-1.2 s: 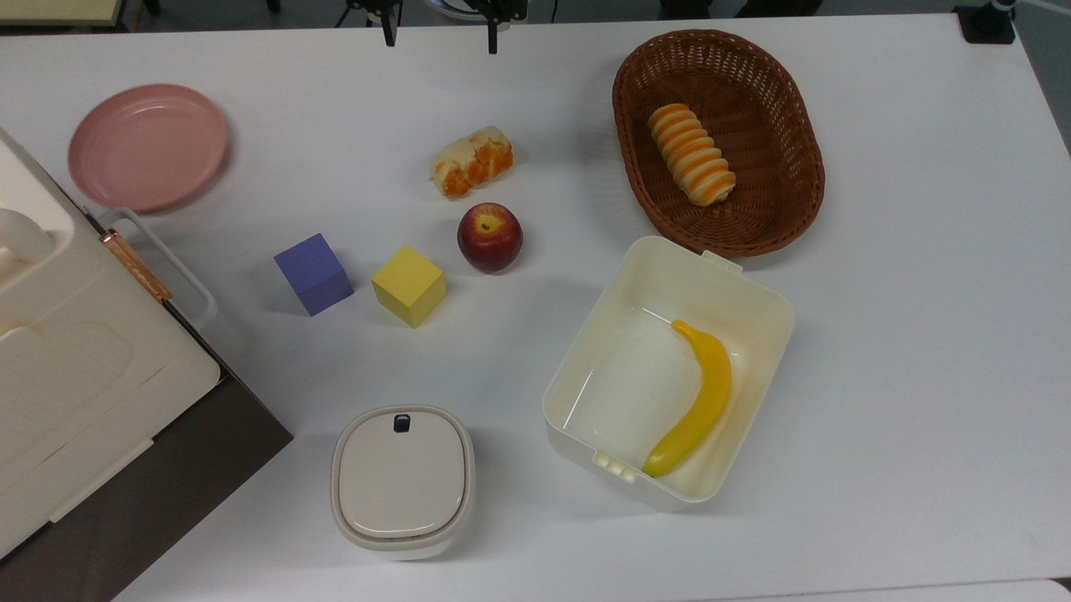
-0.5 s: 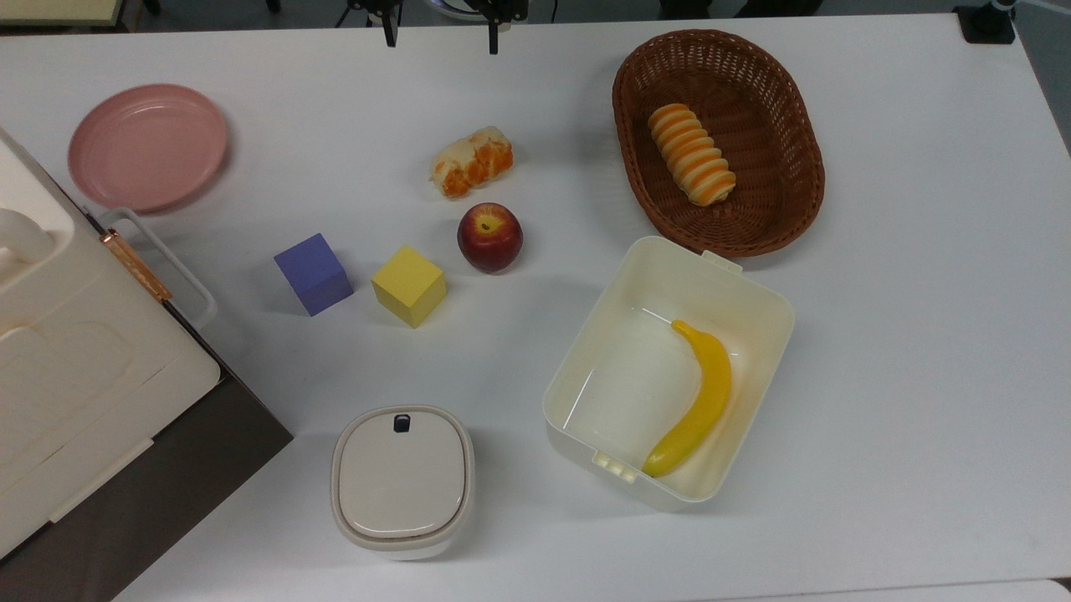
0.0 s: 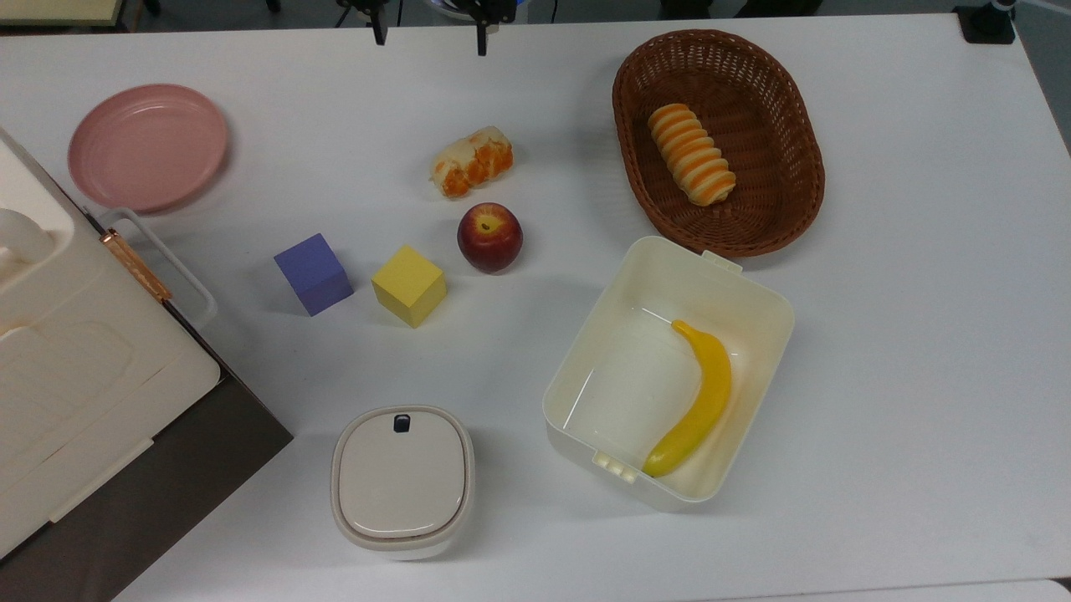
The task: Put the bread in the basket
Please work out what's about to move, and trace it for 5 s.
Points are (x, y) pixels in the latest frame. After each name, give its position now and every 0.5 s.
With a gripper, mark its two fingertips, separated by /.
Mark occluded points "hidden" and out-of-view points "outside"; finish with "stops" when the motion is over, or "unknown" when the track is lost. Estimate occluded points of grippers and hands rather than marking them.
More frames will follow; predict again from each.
golden rectangular bread roll: (472, 162) (472, 162) (472, 162) (472, 162) (472, 162) (471, 162) (470, 142) (530, 114) (639, 114) (734, 119) (753, 132)
gripper: (386, 41)/(473, 50) (388, 36)/(464, 65) (427, 75)/(491, 107) (442, 124)/(500, 154) (448, 154)/(503, 184) (457, 168)/(495, 189) (458, 154)/(489, 167) (515, 126)/(552, 135) (659, 91)/(699, 89) (730, 77)/(795, 64) (706, 97)/(782, 85)

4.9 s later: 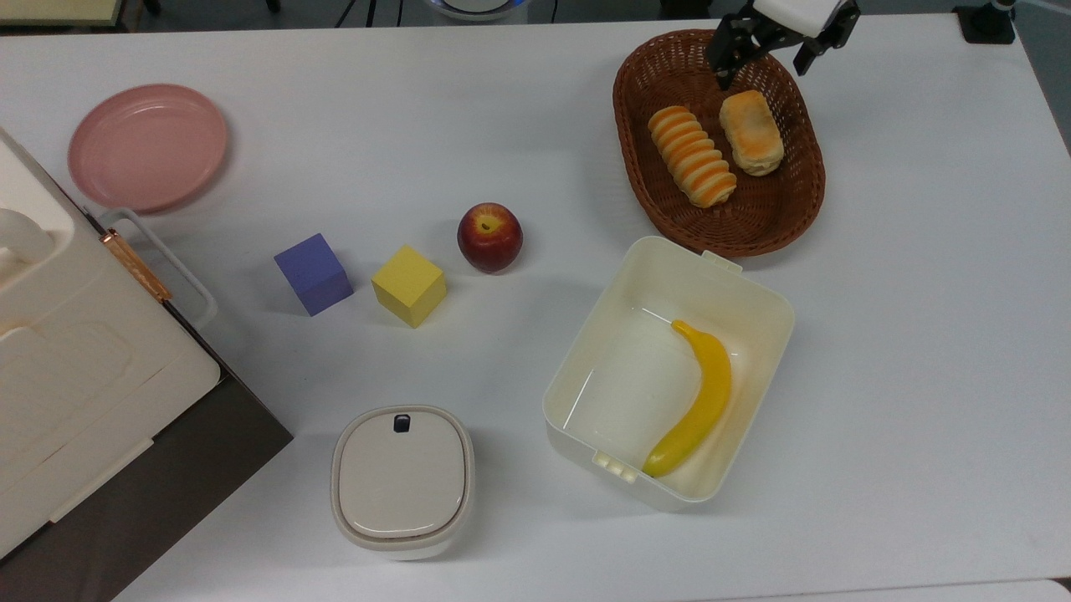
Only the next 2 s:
gripper: (728, 87)/(800, 73) (581, 100)/(664, 95) (428, 42)/(515, 51) (392, 28)/(481, 32) (400, 31)/(487, 32)

